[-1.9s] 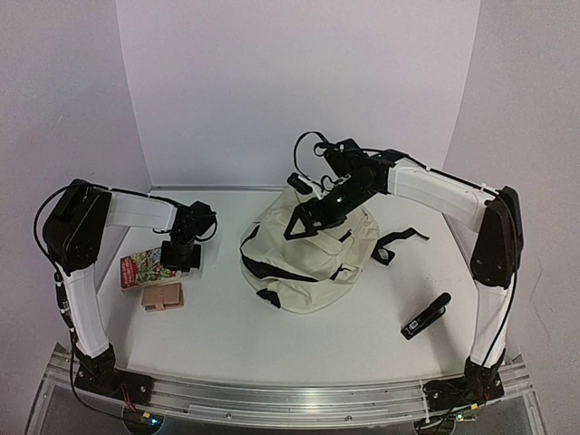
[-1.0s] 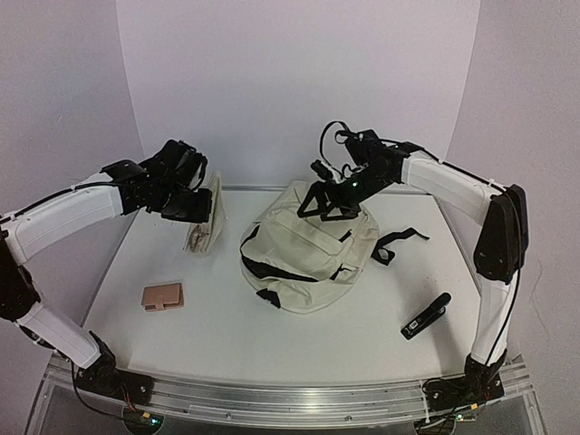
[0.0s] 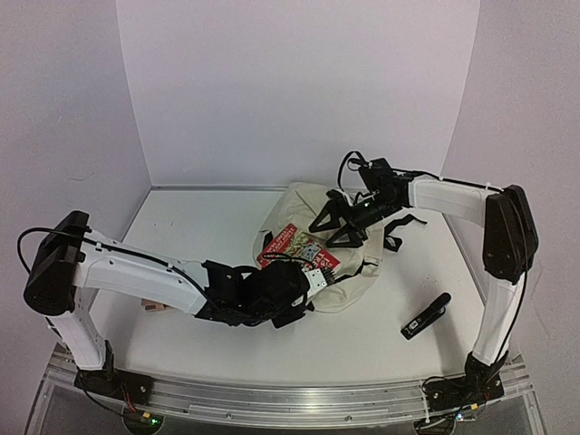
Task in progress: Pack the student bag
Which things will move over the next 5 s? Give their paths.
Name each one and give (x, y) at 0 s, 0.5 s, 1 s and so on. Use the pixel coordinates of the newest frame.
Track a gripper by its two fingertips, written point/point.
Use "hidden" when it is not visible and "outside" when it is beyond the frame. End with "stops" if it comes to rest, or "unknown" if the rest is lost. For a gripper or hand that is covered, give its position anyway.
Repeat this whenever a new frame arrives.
red paperback book: (297, 255) (295, 251) (312, 179) (315, 145) (310, 148) (302, 149) (298, 156) (296, 171) (307, 197) (319, 239) (327, 241)
left gripper: (288, 267)/(290, 273) (286, 265)/(288, 270) (291, 244)/(271, 235) (297, 203)/(276, 211) (303, 190)/(286, 197) (307, 180)/(294, 185) (304, 181)/(298, 184) (300, 195)/(298, 197) (297, 222)/(295, 225) (297, 259)/(295, 261) (299, 262)/(297, 264)
right gripper: (310, 230)/(326, 246) (304, 243)/(308, 247) (325, 166)/(328, 170) (332, 139)/(335, 142) (328, 145)/(331, 148) (321, 149)/(324, 151) (317, 156)/(325, 167) (319, 157)/(329, 183) (346, 188)/(357, 199) (354, 207)/(363, 216) (354, 217)/(360, 221)

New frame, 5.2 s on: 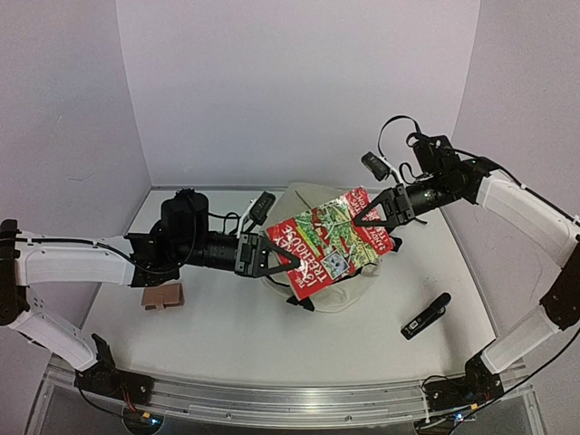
red paperback book: (331, 242) (325, 231) (310, 224) (257, 227) (204, 230) (206, 238) (211, 247) (218, 256) (250, 248) (278, 239) (289, 238)
cream backpack with black zipper: (318, 247) (318, 247) (318, 247) (318, 247) (318, 247) (317, 248) (316, 248) (314, 248) (310, 251) (306, 254) (306, 254)
left gripper: (300, 263)/(298, 266) (297, 251)/(295, 254) (286, 243)/(284, 246) (241, 244)/(240, 248) (197, 246)/(196, 249) (198, 254)/(197, 257) (203, 262)/(201, 266) (208, 271)/(206, 275) (243, 261)/(241, 265) (274, 250)/(273, 253) (289, 245)/(287, 249)
right gripper: (354, 221)/(358, 223) (349, 212)/(353, 215) (342, 213)/(345, 216) (323, 251)/(328, 254) (304, 288)/(311, 292) (300, 266)/(307, 270) (298, 240)/(303, 243) (295, 215)/(300, 218) (291, 207)/(296, 210) (288, 201)/(293, 204) (288, 201)/(293, 204)

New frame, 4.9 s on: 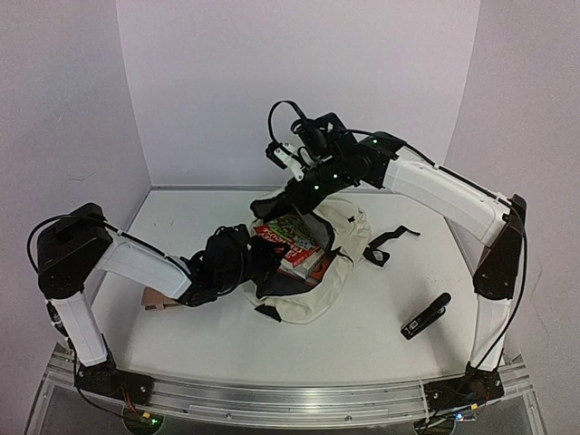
red paperback book: (289, 237) (290, 241) (286, 249) (292, 242) (293, 232) (293, 232) (295, 240) (295, 245) (295, 247) hidden hidden
cream backpack with black zipper: (306, 254) (305, 255) (305, 255) (303, 256) (298, 258) (298, 258) (301, 257) (302, 257) (303, 256) (298, 255) (292, 254)
left gripper: (289, 246)/(287, 250) (288, 242)/(286, 247) (276, 260)/(275, 265) (290, 250)/(288, 255) (289, 238)/(286, 241) (279, 255)/(258, 229) (288, 260)/(270, 243) (283, 265)/(263, 247) (250, 269)/(236, 247) (268, 260)/(258, 242) (305, 249)/(298, 236)
right gripper: (288, 201)/(293, 204) (288, 201)/(293, 204) (288, 201)/(293, 204) (285, 206)/(289, 208) (288, 198)/(293, 201) (289, 197)/(293, 200) (281, 222)/(286, 224) (278, 244)/(283, 245) (271, 245)/(277, 246) (288, 236)/(299, 236) (313, 225)/(330, 225)

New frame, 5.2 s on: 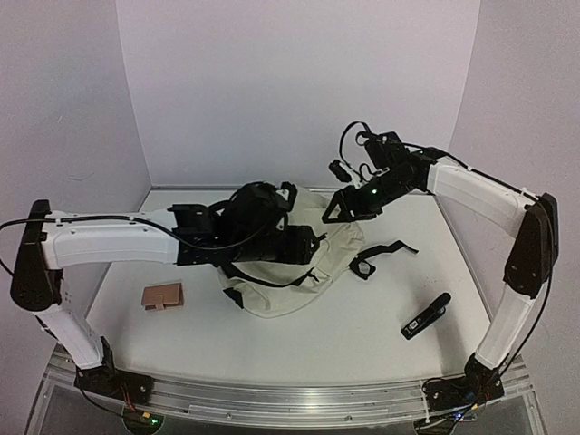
cream backpack with black zipper: (289, 253) (289, 253) (289, 253) (289, 253) (289, 253) (289, 253) (289, 253) (287, 252) (286, 251) (290, 248) (295, 242)
left gripper: (319, 244)/(314, 234) (315, 260)/(315, 251) (312, 278)/(317, 270) (308, 283)/(314, 275) (308, 284)/(312, 278) (302, 284)/(305, 280) (297, 284)/(299, 281) (299, 281)/(302, 278) (299, 280)/(302, 277) (291, 283)/(293, 280) (289, 282)/(291, 280)
right gripper: (323, 221)/(343, 220) (328, 232)/(345, 233) (333, 245)/(348, 247) (333, 247)/(348, 247) (333, 248)/(348, 249) (332, 249)/(346, 251) (332, 250)/(344, 253) (320, 259)/(334, 264) (314, 263)/(323, 266) (321, 257)/(325, 259) (331, 243)/(340, 247)

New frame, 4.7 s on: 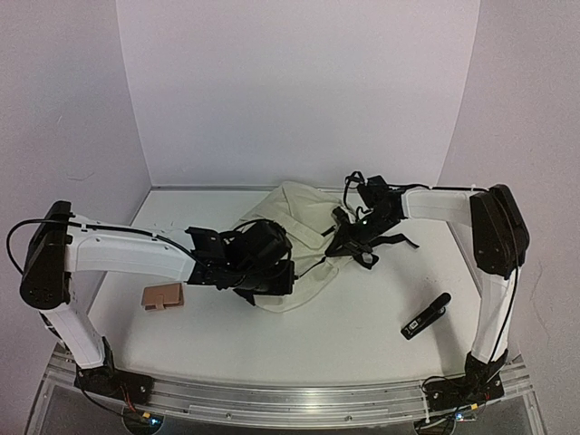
cream backpack with black zipper: (292, 247) (296, 240) (297, 238) (297, 238) (298, 238) (303, 240) (308, 241) stops
left gripper: (285, 285)/(288, 282) (291, 281)/(293, 278) (297, 276)/(299, 272) (301, 276)/(303, 273) (302, 274)/(303, 271) (297, 272)/(297, 270) (291, 270)/(291, 269) (293, 268)/(294, 265) (301, 274)/(301, 269) (297, 270)/(298, 266) (296, 265)/(296, 263)
right gripper: (325, 254)/(329, 256) (334, 236)/(348, 242) (327, 241)/(344, 244) (305, 276)/(326, 280) (305, 269)/(324, 274) (324, 268)/(336, 272) (344, 267)/(349, 269) (352, 257)/(356, 259) (353, 251)/(368, 251) (330, 265)/(341, 267) (319, 276)/(326, 277)

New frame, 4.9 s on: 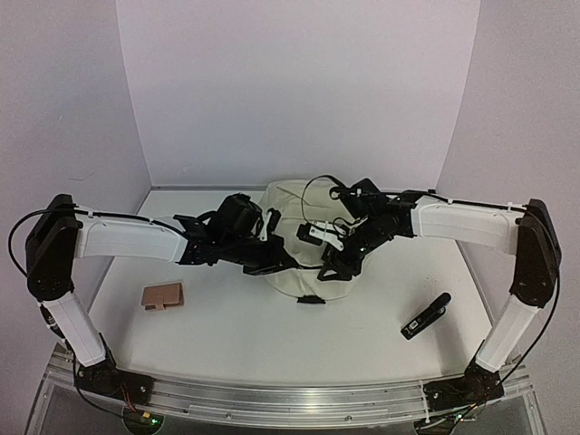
cream backpack with black zipper: (312, 240) (311, 240) (315, 242) (318, 243) (319, 244) (319, 246) (319, 249) (305, 255) (301, 256) (301, 256) (296, 256)
left gripper: (298, 266)/(298, 265) (287, 261)/(287, 258) (261, 252)/(261, 249) (273, 260)/(273, 256) (275, 260)/(275, 257) (269, 252)/(269, 250) (269, 248)/(269, 246) (240, 235)/(248, 230) (248, 242)/(238, 224) (267, 269)/(250, 247) (252, 270)/(245, 259)
right gripper: (318, 277)/(326, 278) (322, 270)/(326, 272) (340, 270)/(344, 272) (309, 275)/(315, 277) (294, 273)/(300, 274) (300, 268)/(305, 271) (302, 272)/(307, 275) (272, 269)/(283, 269) (312, 229)/(328, 232) (336, 210)/(352, 212) (343, 220)/(351, 222)

